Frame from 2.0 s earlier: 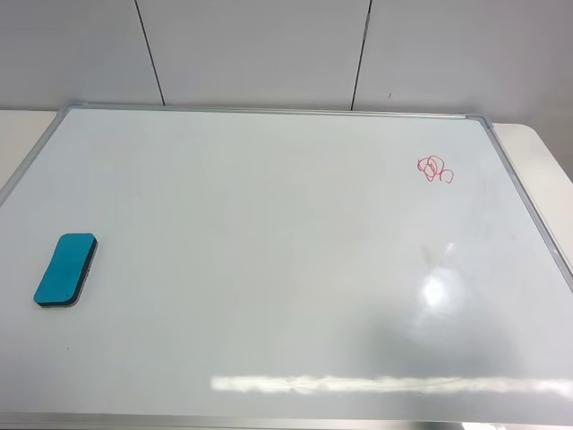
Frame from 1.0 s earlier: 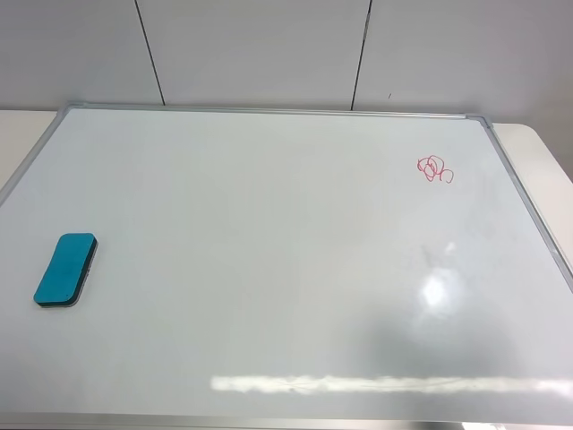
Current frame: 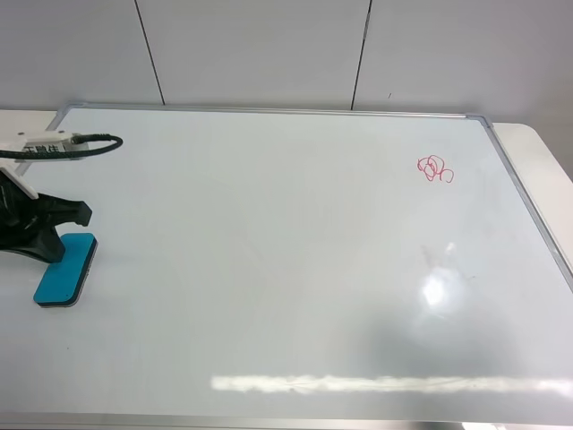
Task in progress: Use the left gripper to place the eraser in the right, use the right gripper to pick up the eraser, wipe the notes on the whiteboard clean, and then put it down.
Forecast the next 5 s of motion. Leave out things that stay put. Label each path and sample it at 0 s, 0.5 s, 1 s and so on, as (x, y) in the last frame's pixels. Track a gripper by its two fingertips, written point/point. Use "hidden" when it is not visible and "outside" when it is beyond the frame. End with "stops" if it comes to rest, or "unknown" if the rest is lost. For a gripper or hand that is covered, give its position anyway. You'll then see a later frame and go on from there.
teal whiteboard eraser: (66, 270) (91, 266) (115, 263) (161, 258) (287, 252) (398, 258) (445, 262) stops
left gripper: (56, 262)/(63, 257) (86, 262)/(93, 257) (117, 261)/(123, 257) (166, 259)/(172, 256) (292, 252)/(298, 248) (403, 261)/(410, 257) (450, 256)/(458, 252) (419, 141)/(428, 138) (174, 107)/(184, 106) outside outside

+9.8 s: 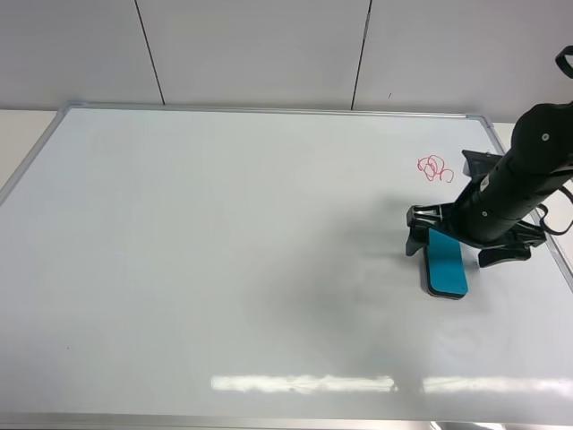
teal whiteboard eraser: (445, 262) (445, 262) (445, 262) (447, 240) (449, 217) (433, 182) (436, 176) (464, 179) (453, 171) (448, 166) (439, 167)
right gripper: (408, 254)/(481, 265) (408, 257)/(482, 270) (411, 263)/(485, 276) (420, 241)/(476, 249) (429, 219)/(467, 222) (416, 184)/(450, 186) (420, 176)/(451, 180) (447, 179)/(479, 182) (437, 172)/(468, 175) (433, 167)/(464, 169) (423, 168)/(454, 170)

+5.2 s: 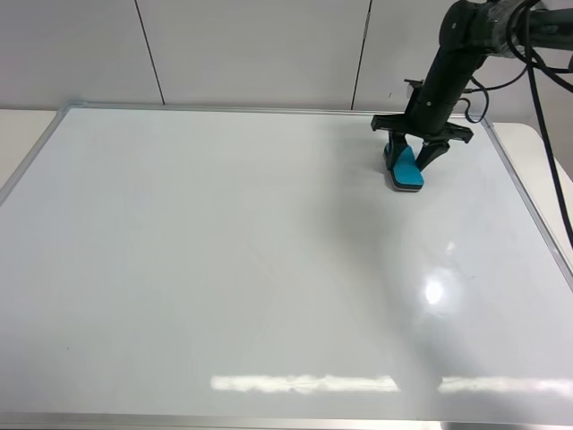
teal whiteboard eraser: (404, 167) (399, 130) (482, 134) (475, 246) (475, 281) (470, 289) (465, 297) stops
right gripper: (389, 168)/(419, 170) (383, 134)/(416, 131) (460, 140)/(504, 138) (452, 247)/(497, 250) (451, 283)/(497, 287) (464, 260)/(517, 267) (493, 209)/(562, 219) outside outside outside outside

